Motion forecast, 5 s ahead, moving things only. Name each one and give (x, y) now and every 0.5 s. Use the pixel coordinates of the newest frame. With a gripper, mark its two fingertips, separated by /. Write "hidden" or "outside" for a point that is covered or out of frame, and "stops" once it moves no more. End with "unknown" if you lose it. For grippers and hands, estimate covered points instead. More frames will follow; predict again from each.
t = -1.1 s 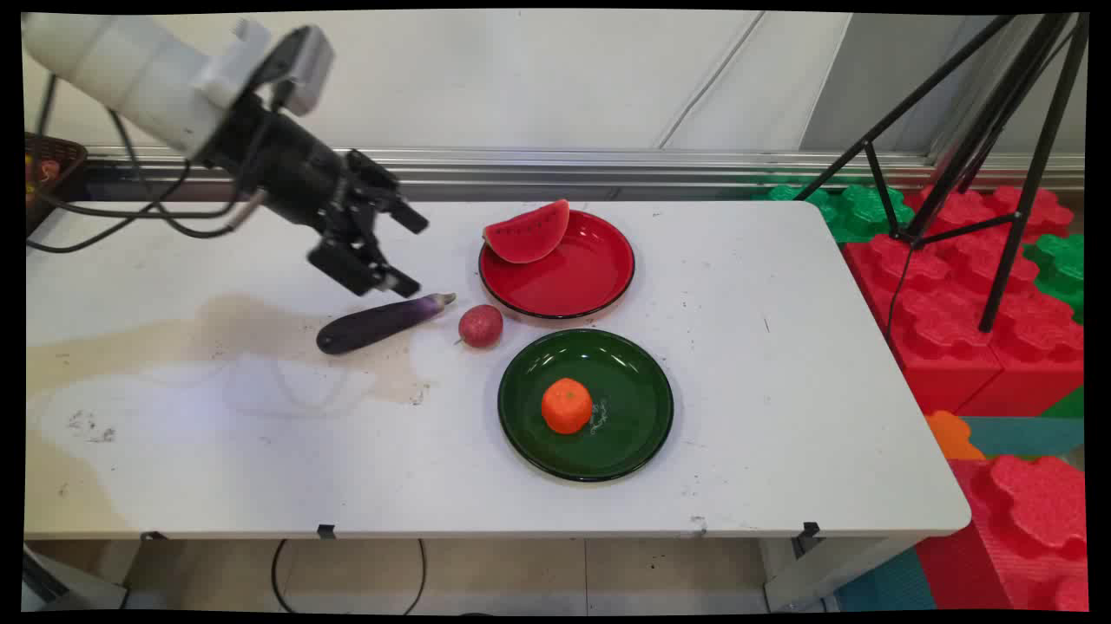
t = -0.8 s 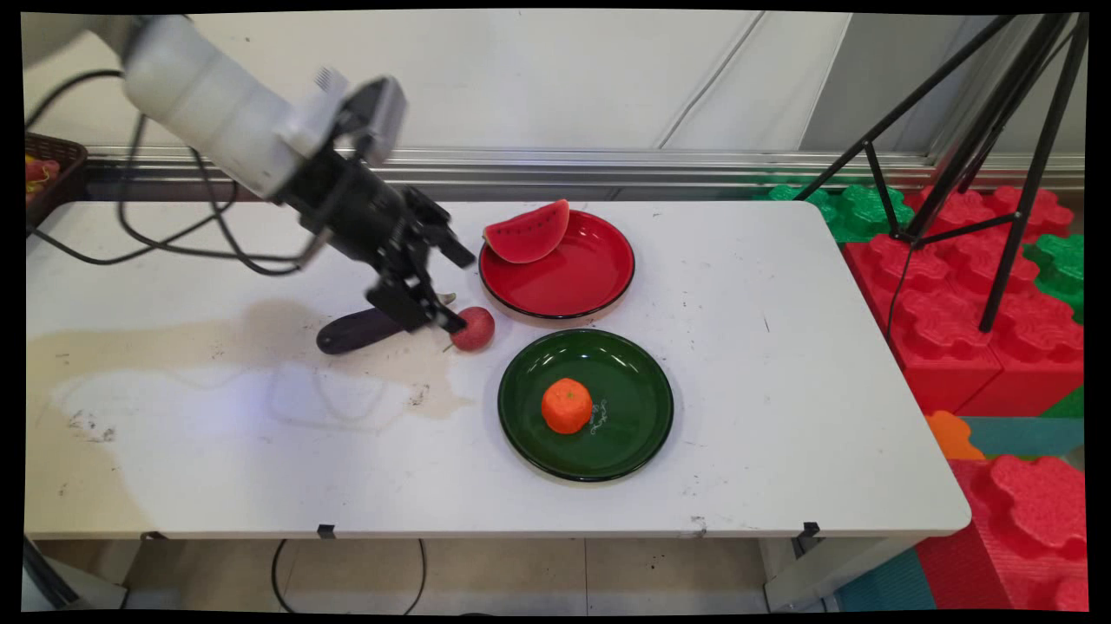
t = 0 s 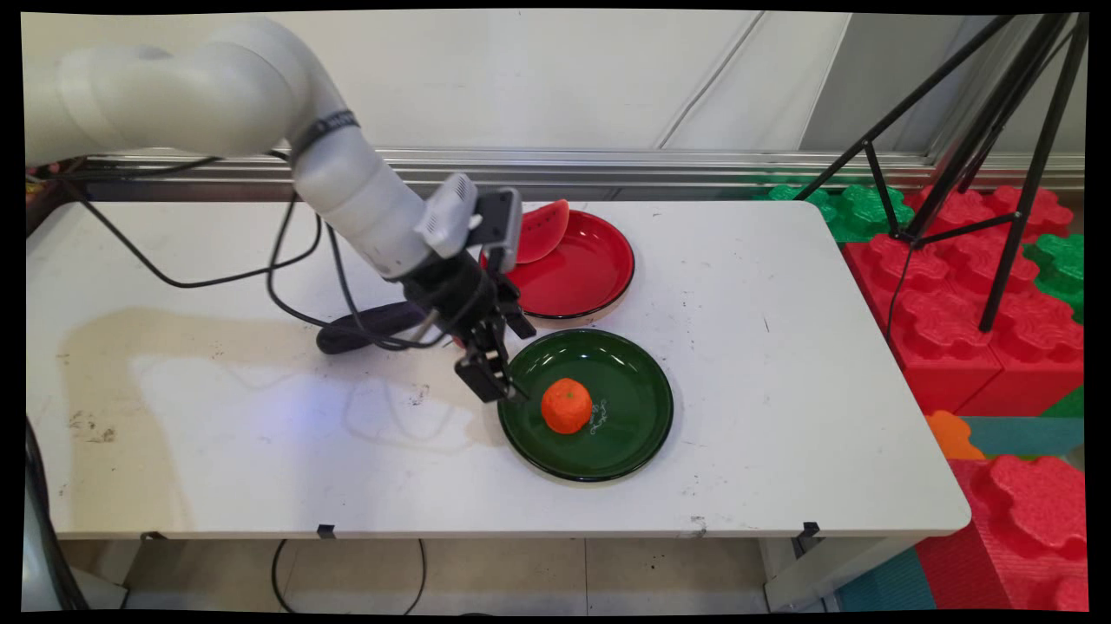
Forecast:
orange fruit: (566, 406) (566, 406) (566, 406) (567, 406) (568, 401) (569, 394) (540, 381) (497, 365) (454, 349) (428, 363) (406, 382)
black robot gripper: (521, 399)/(531, 335) (530, 418)/(537, 356) (542, 428)/(550, 366) (552, 429)/(563, 373) (558, 422)/(566, 373) (561, 412)/(566, 367) (534, 399)/(538, 356) (490, 384)/(497, 341) (447, 369)/(455, 326) (422, 383)/(432, 335) (400, 401)/(412, 347)

